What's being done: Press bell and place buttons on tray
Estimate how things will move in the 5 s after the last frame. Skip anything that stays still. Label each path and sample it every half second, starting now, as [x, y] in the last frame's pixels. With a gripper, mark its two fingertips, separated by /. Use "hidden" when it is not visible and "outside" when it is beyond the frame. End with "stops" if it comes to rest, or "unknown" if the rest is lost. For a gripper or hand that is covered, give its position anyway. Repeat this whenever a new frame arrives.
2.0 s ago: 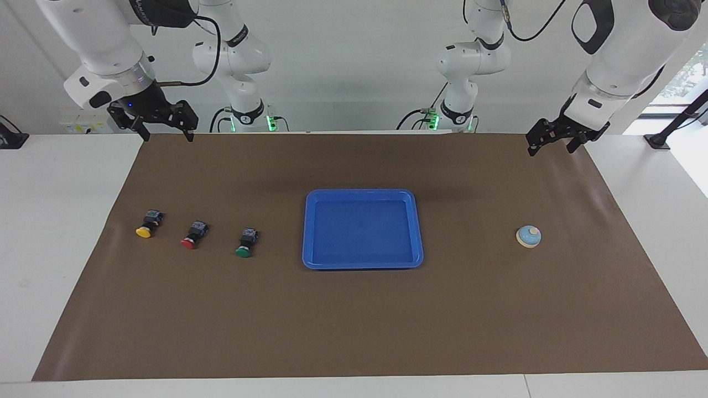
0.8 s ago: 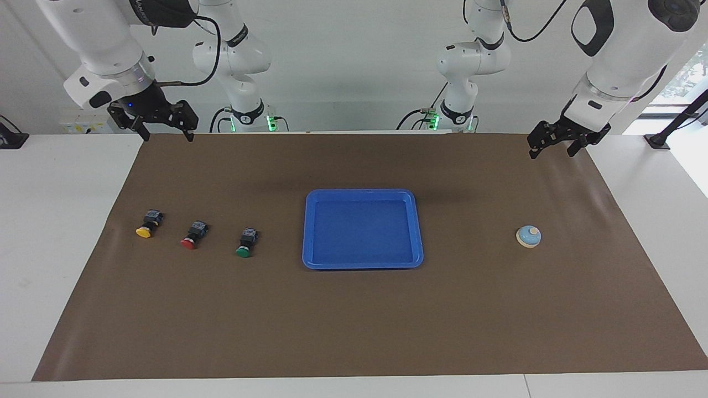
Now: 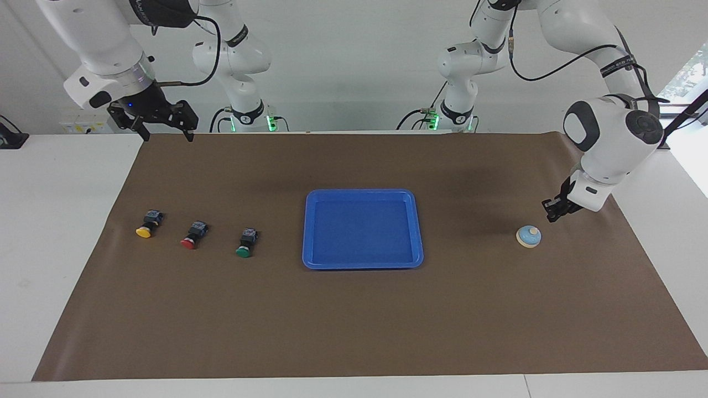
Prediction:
green push button: [246, 243] [246, 243] [246, 243] [246, 243] [246, 243] [246, 243] [246, 243] [246, 243] [246, 243] [256, 237] [289, 225]
robot's left gripper: [555, 217]/[556, 217] [545, 227]/[545, 227] [539, 231]/[539, 231] [542, 225]/[546, 224] [533, 186]/[565, 182] [534, 157]/[568, 153] [534, 157]/[568, 153] stops
robot's right gripper: [148, 137]/[189, 138] [148, 137]/[189, 138] [148, 137]/[189, 138] [148, 137]/[189, 138] [150, 136]/[191, 137] [185, 168]/[223, 167] [218, 221]/[250, 223] [230, 234]/[259, 238] [237, 238]/[256, 241] [240, 238]/[253, 240] [295, 216]/[309, 216]

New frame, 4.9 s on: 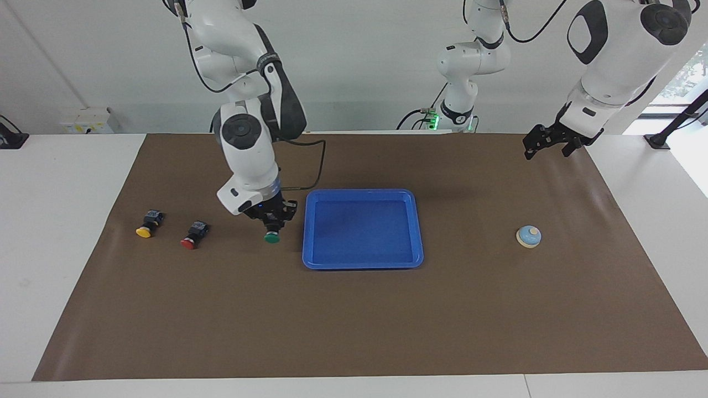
green push button: [272, 228] [326, 221] [327, 229] stops
red push button: [194, 234] [194, 234] [194, 234] [194, 234] [194, 234] [194, 234] [198, 236] [201, 232] [249, 220] [311, 210] [359, 223]
robot's right gripper: [276, 221]/[290, 222] [322, 222]/[335, 222] [319, 231]/[334, 232] [258, 222]/[290, 226] [172, 222]/[203, 228] [182, 231]/[209, 237] [191, 234]/[211, 239] [197, 232]/[209, 234] [242, 218]/[256, 221] [330, 205]/[343, 207] [351, 225]/[364, 226]

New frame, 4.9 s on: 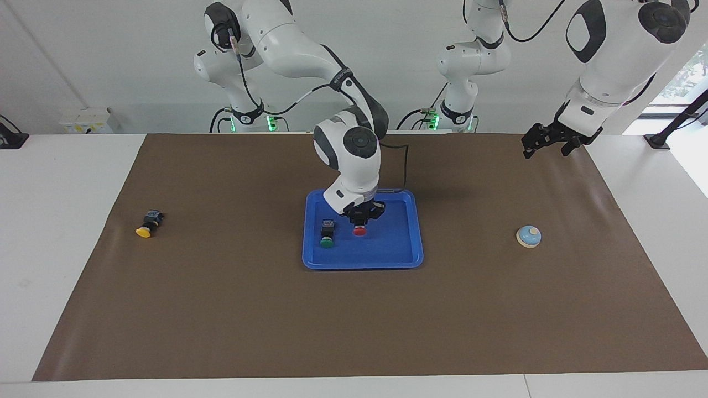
yellow push button: [149, 223] [149, 223] [149, 223] [149, 223] [149, 223] [149, 223] [149, 223] [147, 224] [165, 225] [223, 217] [326, 211]
robot's right gripper: [351, 223]/[364, 225] [350, 226]/[363, 227] [340, 222]/[365, 224] [254, 218]/[287, 224] [147, 220]/[180, 225] [127, 223]/[157, 227] [131, 218]/[159, 221] [142, 221]/[155, 222] [158, 221]/[172, 222] [238, 206]/[252, 209] [336, 196]/[350, 198]

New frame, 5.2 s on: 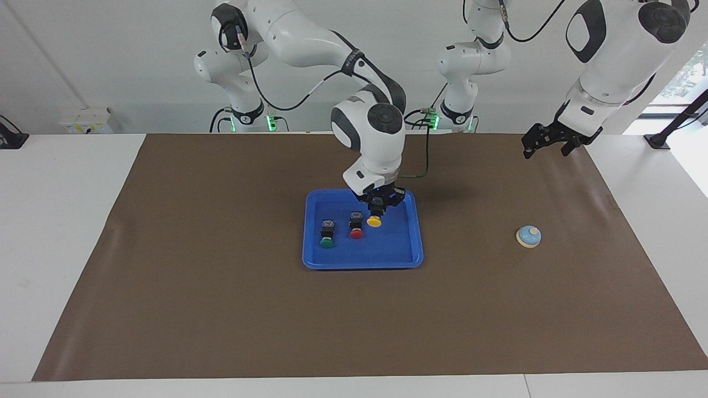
yellow push button: [376, 213] [387, 221] stops
robot's left gripper: [530, 154]/[565, 151] [530, 154]/[565, 151] [530, 154]/[565, 151] [530, 154]/[565, 151] [530, 154]/[565, 151] [530, 154]/[565, 151] [530, 154]/[565, 151] [530, 154]/[565, 151] [530, 154]/[565, 151] [531, 155]/[564, 152] [550, 180]/[559, 179]
robot's right gripper: [370, 208]/[383, 210] [382, 218]/[395, 219] [372, 216]/[398, 219] [275, 209]/[309, 217] [200, 203]/[237, 206] [150, 154]/[189, 154] [150, 143]/[190, 145] stops

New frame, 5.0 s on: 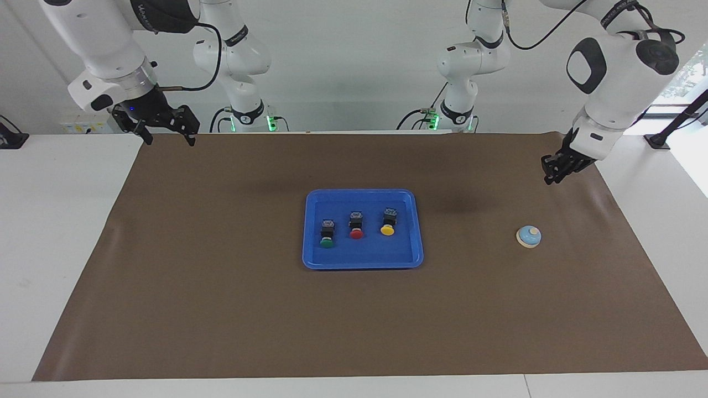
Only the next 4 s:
robot's left gripper: [550, 179]/[560, 178] [547, 211]/[547, 211] [543, 220]/[543, 220] [536, 230]/[536, 229] [544, 214]/[544, 214] [538, 187]/[559, 183] [536, 163]/[569, 158] [531, 161]/[565, 157] [539, 159]/[574, 155]

